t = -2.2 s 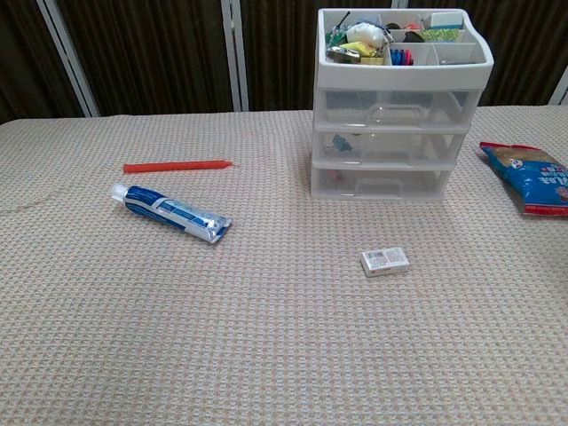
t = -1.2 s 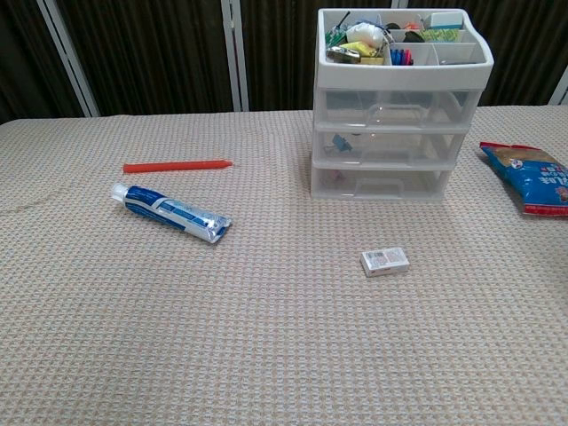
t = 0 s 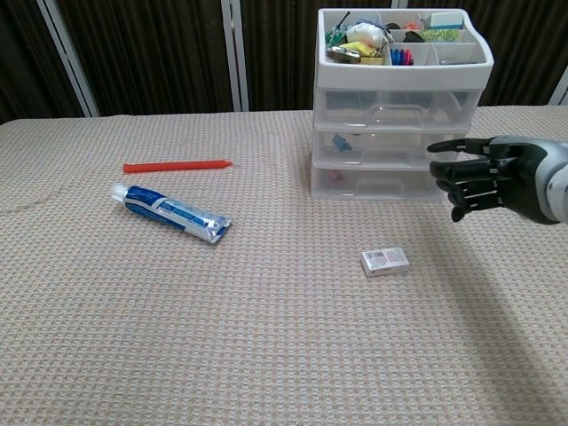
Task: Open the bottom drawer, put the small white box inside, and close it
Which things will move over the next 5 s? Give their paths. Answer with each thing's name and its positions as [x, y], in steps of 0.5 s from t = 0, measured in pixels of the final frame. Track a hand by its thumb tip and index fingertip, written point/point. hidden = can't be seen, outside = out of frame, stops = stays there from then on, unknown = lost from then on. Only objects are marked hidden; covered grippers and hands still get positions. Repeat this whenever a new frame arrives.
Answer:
clear plastic drawer with blue clip: [384, 142] [384, 142] [384, 142] [384, 142] [379, 143] [371, 149] [369, 161] [369, 166] stops
white plastic drawer organizer: [395, 105] [395, 105] [395, 105] [395, 105] [389, 105] [380, 106] stops
five-fingered robot hand: [432, 165]/[429, 149] [387, 181]/[387, 171] [374, 166]/[375, 160] [373, 157]/[377, 149] [357, 159]/[363, 149] [346, 166]/[351, 157] [341, 181]/[346, 173] [361, 205]/[361, 190] [399, 197]/[395, 175] [433, 173]/[426, 145] [436, 179]/[428, 162]

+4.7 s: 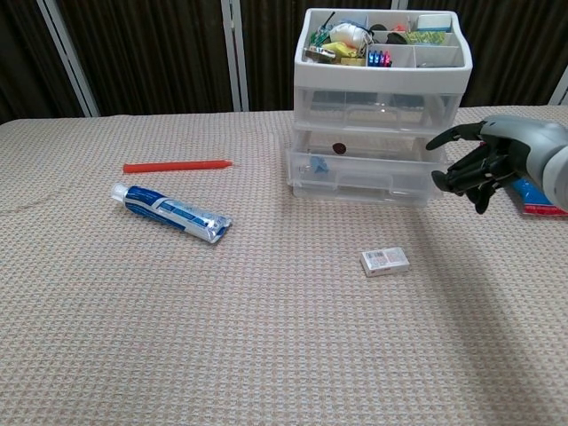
clear plastic drawer with blue clip: [369, 166] [374, 172] [375, 183] stops
five-fingered robot hand: [434, 174]/[428, 147] [437, 183]/[428, 175] [441, 201]/[429, 193] [433, 201]/[428, 166] [440, 248]/[426, 173] [440, 277]/[421, 207] [427, 279]/[414, 234] [412, 280]/[404, 249] [401, 276]/[390, 236] [400, 281]/[390, 247] [395, 284]/[390, 258]

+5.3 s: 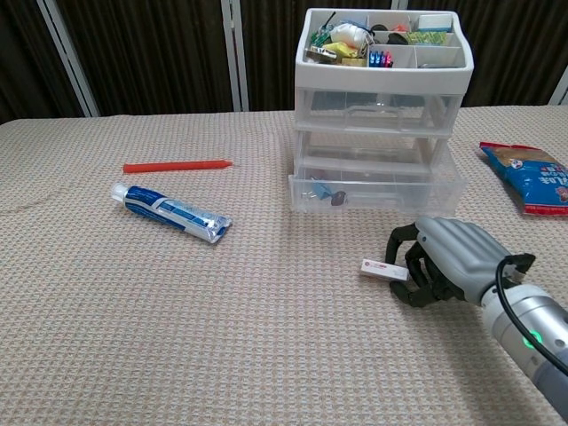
small white box: [384, 272] [384, 246] [390, 180] [399, 155] [408, 171] [408, 171] [408, 171] [408, 171] [407, 167] [406, 153] [406, 147]
clear plastic drawer with blue clip: [375, 182] [375, 182] [375, 182] [375, 182] [375, 182] [375, 182] [375, 182] [375, 182] [375, 177] [376, 162] [377, 156]
white plastic drawer organizer: [377, 106] [377, 106] [377, 106] [377, 106] [377, 106] [377, 106] [377, 106] [377, 106] [376, 106] [376, 99] [376, 95]
five-fingered robot hand: [392, 285]/[390, 264] [392, 260]/[389, 238] [398, 196]/[397, 171] [406, 158]/[404, 124] [413, 153]/[408, 105] [414, 157]/[396, 93] [484, 248]/[416, 193] [448, 271]/[380, 238] [423, 264]/[363, 239] [419, 239]/[364, 214] [409, 226]/[356, 202]

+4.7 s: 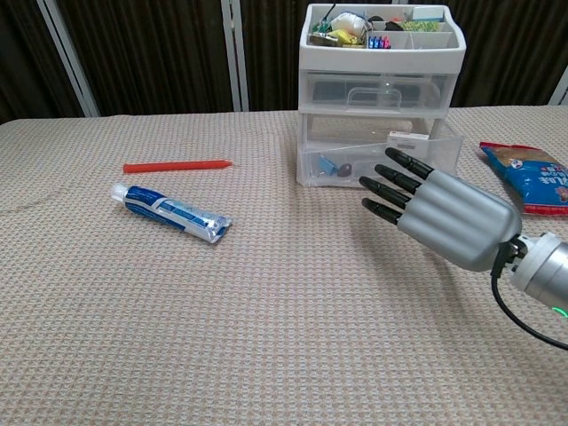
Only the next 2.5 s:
small white box: [406, 146] [406, 148] [402, 144] [397, 135] stops
clear plastic drawer with blue clip: [377, 154] [376, 157] [373, 153] [369, 141] [370, 134] [370, 132]
five-fingered robot hand: [417, 226]/[364, 202] [404, 226]/[351, 202] [402, 217]/[351, 191] [418, 200]/[373, 172] [439, 196]/[396, 166] [451, 193]/[408, 162]

